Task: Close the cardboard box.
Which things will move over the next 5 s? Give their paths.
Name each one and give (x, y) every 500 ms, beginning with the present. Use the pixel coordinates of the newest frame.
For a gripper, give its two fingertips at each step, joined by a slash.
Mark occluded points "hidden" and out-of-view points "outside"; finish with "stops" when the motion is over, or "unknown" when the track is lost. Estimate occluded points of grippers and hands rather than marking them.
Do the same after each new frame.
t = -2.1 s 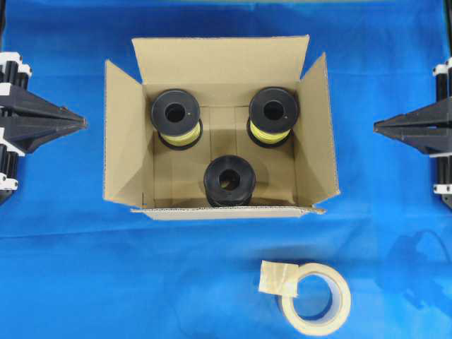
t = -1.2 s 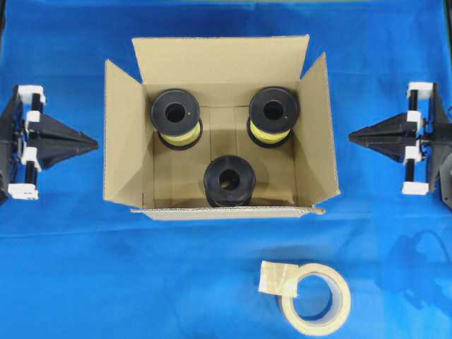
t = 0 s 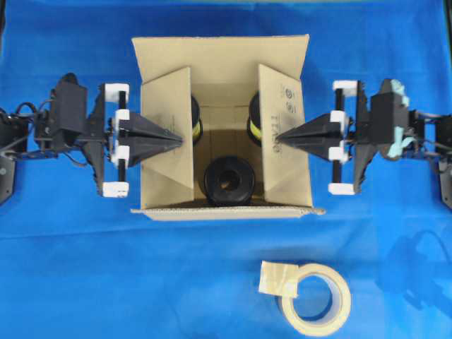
robot's left gripper: (179, 141)/(179, 144) (190, 138)/(190, 141) (201, 142)/(201, 145) (235, 98)/(236, 101) (250, 86)/(251, 89) (251, 91)/(252, 94) stops
robot's right gripper: (282, 141)/(283, 136) (272, 144)/(273, 139) (266, 149)/(266, 144) (265, 150)/(266, 145) (265, 151)/(266, 146) (264, 151)/(264, 146) (287, 169)/(287, 162) (331, 267)/(328, 260) (313, 247)/(311, 241) (305, 179)/(304, 172) (294, 178)/(294, 172)

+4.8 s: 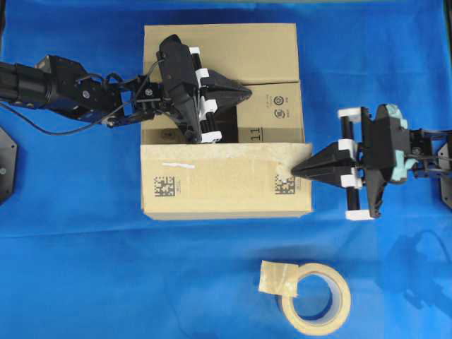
cardboard box: (225, 123) (225, 124) (224, 121) (224, 119) (224, 119) (224, 119) (224, 124) (225, 143) (225, 150) stops
robot's left gripper: (250, 94)/(251, 96) (250, 93)/(250, 96) (247, 89)/(247, 92) (238, 28)/(239, 31) outside (225, 2)/(226, 5) (226, 12)/(227, 15) (212, 80)/(213, 83) (200, 130)/(201, 133) (194, 136)/(195, 138) (194, 136)/(195, 138)
robot's right gripper: (298, 175)/(298, 170) (294, 178)/(294, 173) (293, 178)/(293, 172) (293, 178)/(293, 172) (293, 178)/(293, 173) (293, 177)/(293, 172) (292, 176)/(292, 171) (292, 170)/(292, 164) (292, 166)/(292, 160) (290, 154)/(291, 149) (290, 139)/(291, 134)

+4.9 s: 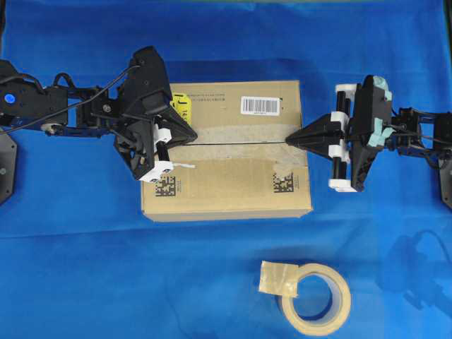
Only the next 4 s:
robot's left gripper: (194, 136)/(195, 138) (193, 134)/(194, 137) (163, 134)/(164, 136) (161, 145)/(161, 148) stops

